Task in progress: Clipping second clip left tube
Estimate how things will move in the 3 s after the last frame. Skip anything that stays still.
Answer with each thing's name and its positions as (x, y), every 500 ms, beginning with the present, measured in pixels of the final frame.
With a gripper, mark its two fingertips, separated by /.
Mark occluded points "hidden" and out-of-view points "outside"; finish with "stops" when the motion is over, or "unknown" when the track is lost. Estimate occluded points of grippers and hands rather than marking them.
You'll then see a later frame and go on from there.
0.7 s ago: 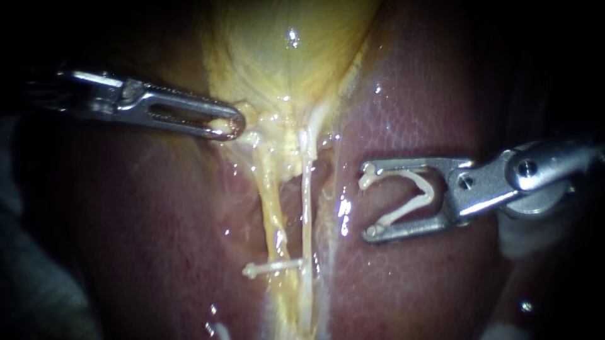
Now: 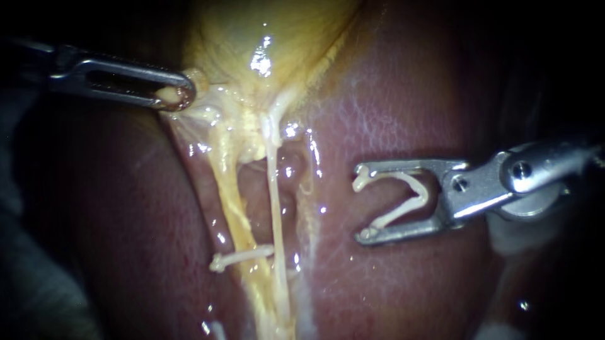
white surgical clip: (392, 202) (329, 221) (293, 229) (270, 233) (245, 250) (235, 259) (234, 255)
right gripper: (356, 169)/(359, 240) (298, 193)/(296, 258) (266, 205)/(260, 262) (247, 208)/(236, 263) (218, 228)/(214, 282) (203, 241)/(204, 293) (199, 250)/(201, 273)

